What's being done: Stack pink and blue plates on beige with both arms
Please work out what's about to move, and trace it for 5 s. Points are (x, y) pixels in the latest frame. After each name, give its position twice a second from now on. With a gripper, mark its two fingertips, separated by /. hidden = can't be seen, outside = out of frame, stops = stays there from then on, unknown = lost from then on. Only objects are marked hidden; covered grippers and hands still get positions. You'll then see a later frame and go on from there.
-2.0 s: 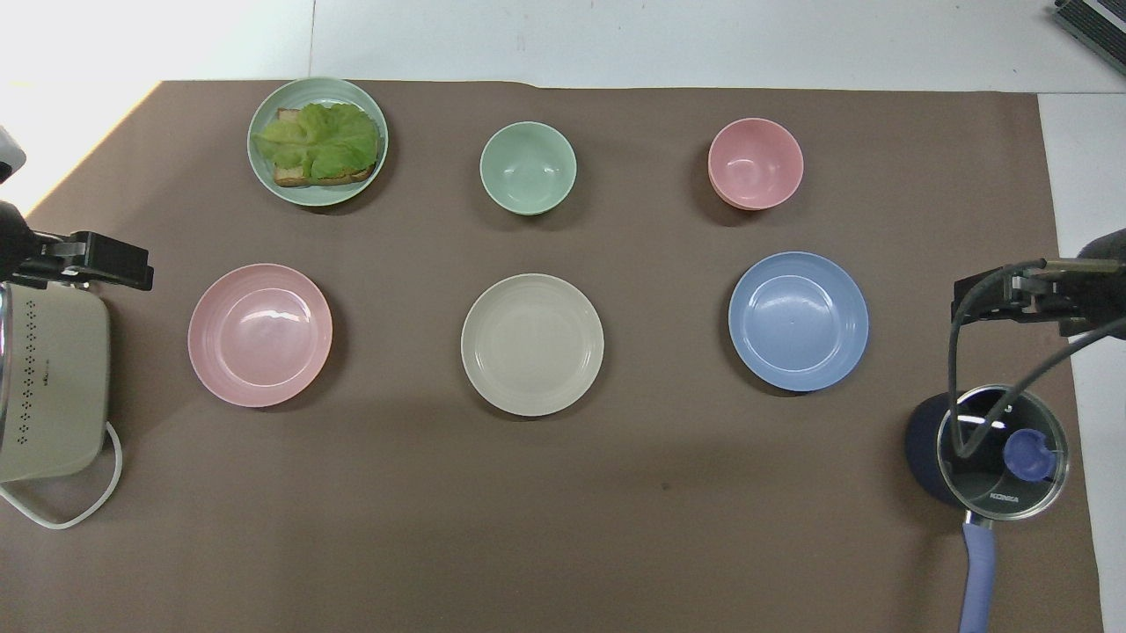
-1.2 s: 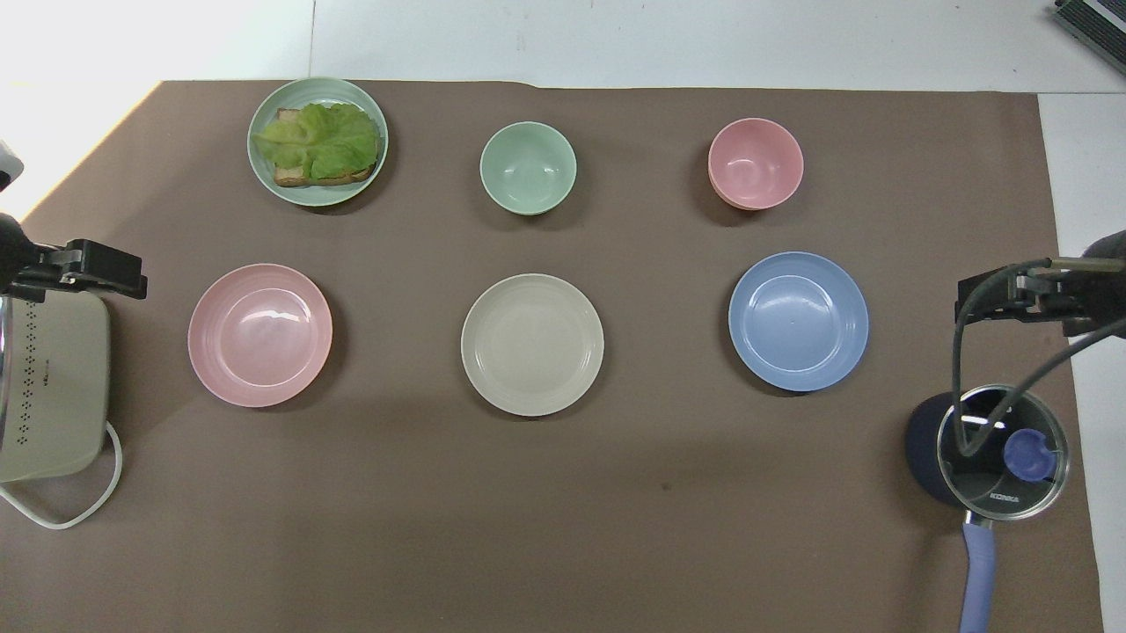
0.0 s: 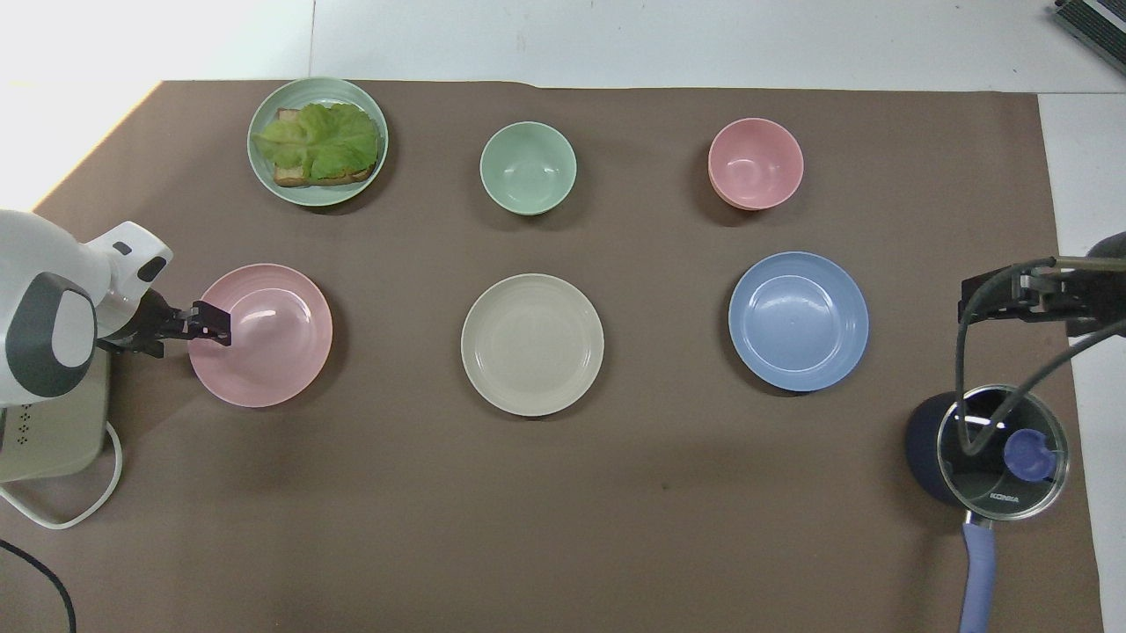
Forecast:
pink plate: (260, 334) (260, 334) (266, 336) (305, 337) (442, 327) (514, 324) (528, 340) stops
robot's left gripper: (222, 334)/(159, 346) (233, 357)/(176, 368) (211, 357)/(200, 360) (196, 353)/(192, 354) (363, 343)/(360, 344) (452, 344)/(449, 345) (456, 328)/(416, 342) (303, 275)/(236, 288) (172, 242)/(89, 247) (174, 252)/(85, 255) (150, 251)/(60, 257)
robot's right gripper: (1065, 321)/(963, 310) (1066, 321)/(964, 310) (1071, 322)/(969, 310) (1074, 322)/(972, 310) (1075, 322)/(973, 310) (1075, 322)/(973, 310) (1075, 322)/(974, 310) (1075, 322)/(974, 310) (1075, 317)/(973, 304) (1052, 298)/(958, 284) (965, 304)/(890, 294)

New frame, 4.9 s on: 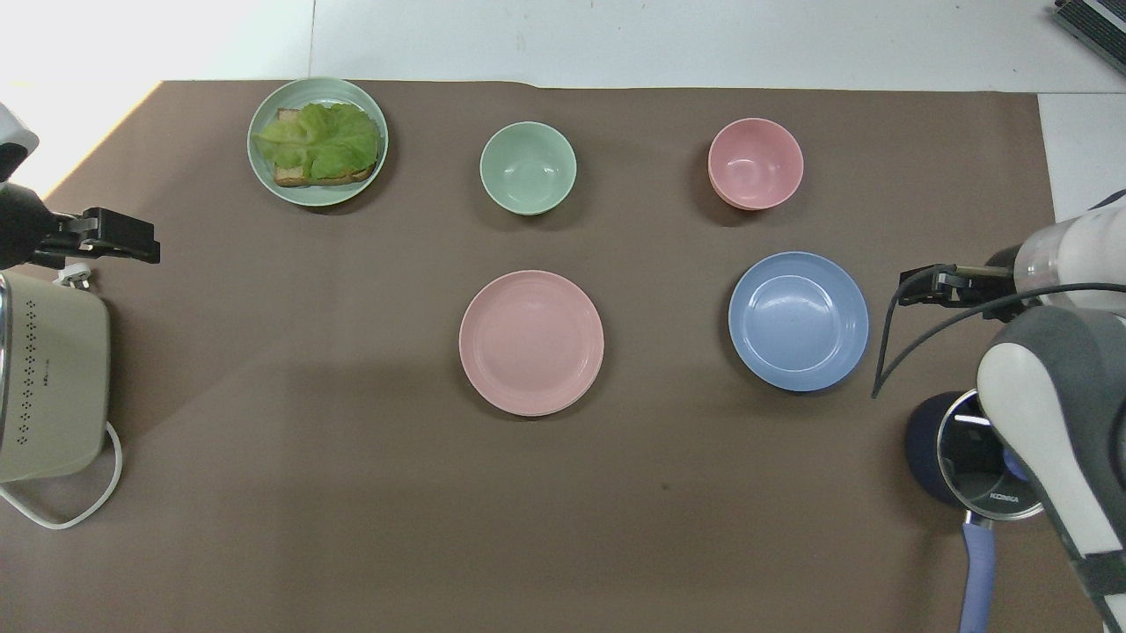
blue plate: (799, 320) (799, 320) (799, 320) (798, 320) (789, 315) (793, 305) (766, 316) (668, 335) (580, 331) (545, 324) (530, 320)
robot's right gripper: (982, 305)/(904, 293) (917, 303)/(853, 297) (877, 319)/(845, 317) (874, 325)/(857, 323) (855, 322)/(853, 321) (864, 308)/(862, 307) (850, 314)/(848, 314) (740, 330)/(737, 330) (650, 334)/(647, 334) (604, 323)/(601, 323) (604, 320)/(601, 320)

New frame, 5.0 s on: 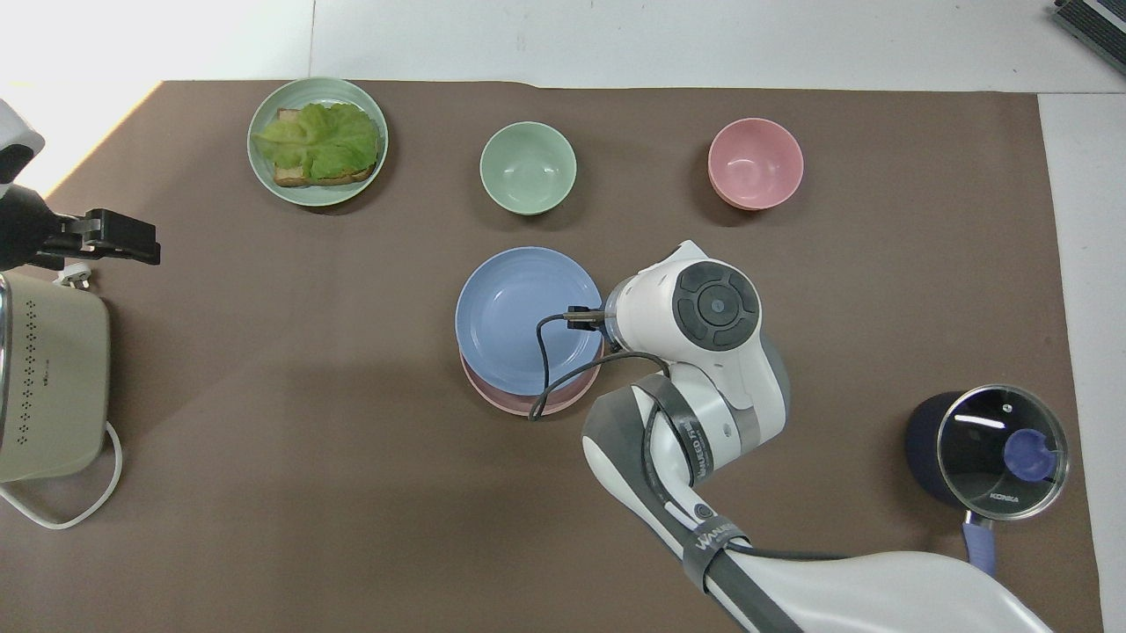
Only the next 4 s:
robot's right gripper: (604, 320)/(601, 320) (609, 326)/(600, 325) (637, 321)/(590, 318) (782, 293)/(712, 277) (998, 267)/(915, 247) (1091, 289)/(994, 273) (1105, 294)/(1005, 280) (1096, 294)/(996, 281) (1074, 305)/(975, 292)

